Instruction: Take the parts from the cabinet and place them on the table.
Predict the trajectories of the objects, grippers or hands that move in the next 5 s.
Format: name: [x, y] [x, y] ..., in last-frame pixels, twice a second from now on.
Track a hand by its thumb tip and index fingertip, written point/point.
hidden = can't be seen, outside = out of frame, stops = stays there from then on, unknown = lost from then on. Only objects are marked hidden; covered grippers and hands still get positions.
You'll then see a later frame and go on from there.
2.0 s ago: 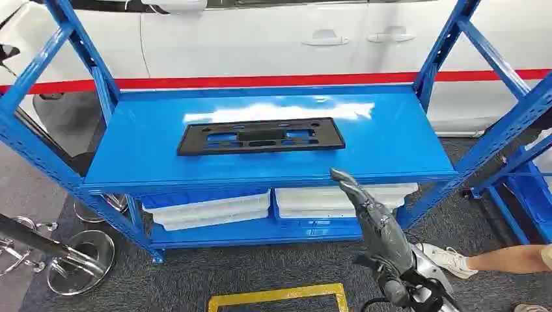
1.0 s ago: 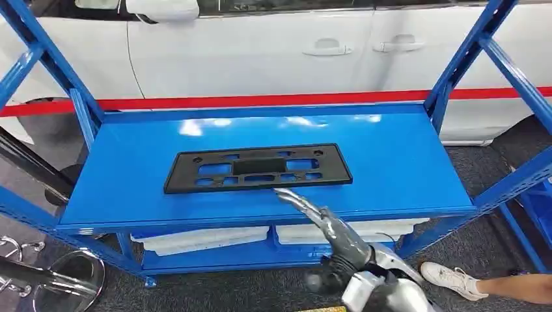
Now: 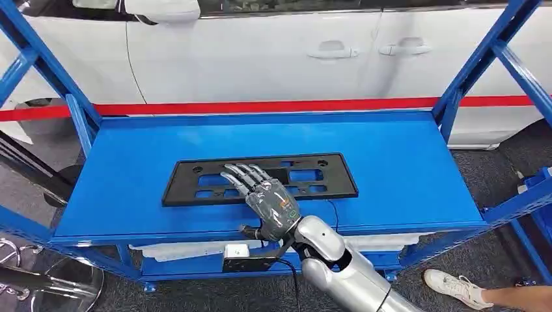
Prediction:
black license plate holder: [260, 179] [260, 186] [259, 188] [270, 185] [279, 176] [278, 138] [373, 102] [317, 171] [262, 241] [220, 291] [211, 293]
right robot hand: [241, 229]/[221, 174] [248, 223]/[223, 175] [255, 218]/[224, 176] [263, 210]/[240, 177] [277, 193]/[276, 178] [295, 164]/[303, 143] [340, 171]/[367, 150] [320, 223]/[342, 204] [301, 275]/[317, 259] [289, 302]/[281, 249] [285, 289]/[261, 262]

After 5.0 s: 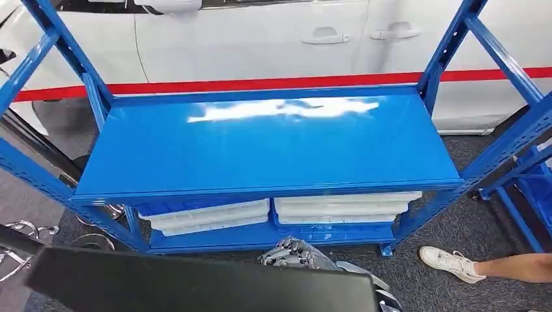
black license plate holder: [211, 293] [214, 296] [217, 296] [219, 296] [223, 293] [228, 291] [239, 291] [244, 290] [249, 290] [256, 293] [257, 295]
right robot hand: [285, 289]/[261, 262] [293, 290]/[274, 272] [296, 293]/[277, 276] [299, 295]/[281, 279] [301, 297]/[280, 281] [302, 299]/[280, 284] [304, 301]/[282, 290] [306, 303]/[285, 292] [309, 306]/[287, 297] [314, 310]/[291, 307] [317, 311]/[294, 310]

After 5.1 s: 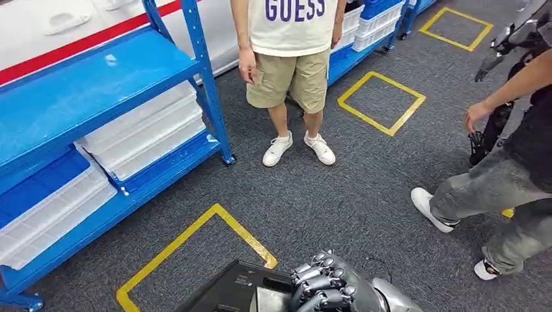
black license plate holder: [257, 296] [254, 303] [267, 274] [276, 253] [287, 257] [298, 262] [309, 267] [321, 271] [325, 268] [322, 265] [316, 265]
right robot hand: [317, 311]/[295, 310] [317, 309]/[298, 297] [326, 308]/[310, 289] [312, 296]/[316, 265] [328, 303]/[325, 275] [343, 309]/[335, 284] outside outside outside outside outside

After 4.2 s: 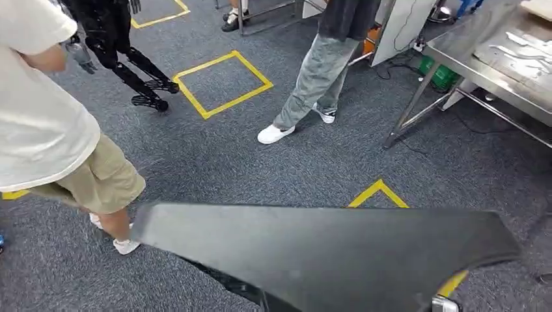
black license plate holder: [326, 265] [320, 265] [314, 265] [310, 265] [316, 265] [321, 264] [321, 260] [316, 255] [294, 254] [267, 255] [268, 241]
right robot hand: outside outside outside outside outside outside outside [347, 309]/[341, 280] [331, 302]/[330, 272] [310, 295]/[316, 263] [303, 283]/[315, 257]

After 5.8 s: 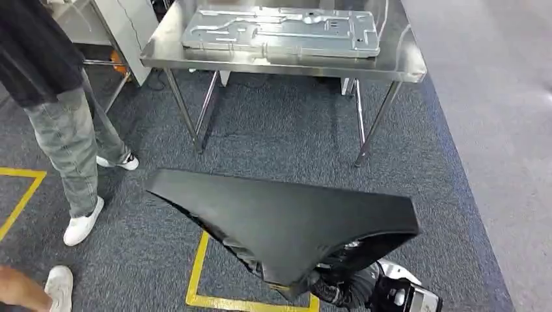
black license plate holder: [285, 233] [296, 230] [304, 234] [304, 233] [309, 241] [345, 259] [356, 279] [354, 296] [336, 299] [329, 298] [355, 292]
right robot hand: [309, 278]/[323, 254] [314, 281]/[327, 255] [321, 287]/[332, 259] [319, 288]/[331, 259] [331, 295]/[337, 262] [341, 301]/[337, 266] [342, 297]/[326, 269] [340, 295]/[319, 277] [342, 298]/[327, 288] [345, 298]/[328, 286] [346, 295]/[327, 273]

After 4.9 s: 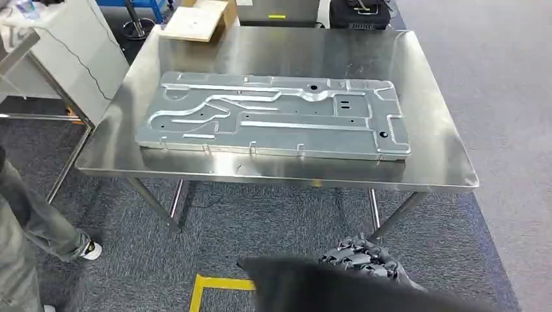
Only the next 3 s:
black license plate holder: [354, 295] [362, 281] [348, 184] [333, 88] [304, 132] [294, 153] [293, 157]
right robot hand: [344, 297]/[324, 278] [355, 285]/[337, 257] [344, 196]/[329, 171] [332, 107]/[320, 84] [311, 147]/[296, 124] [304, 167]/[288, 147] [307, 175]/[287, 144]

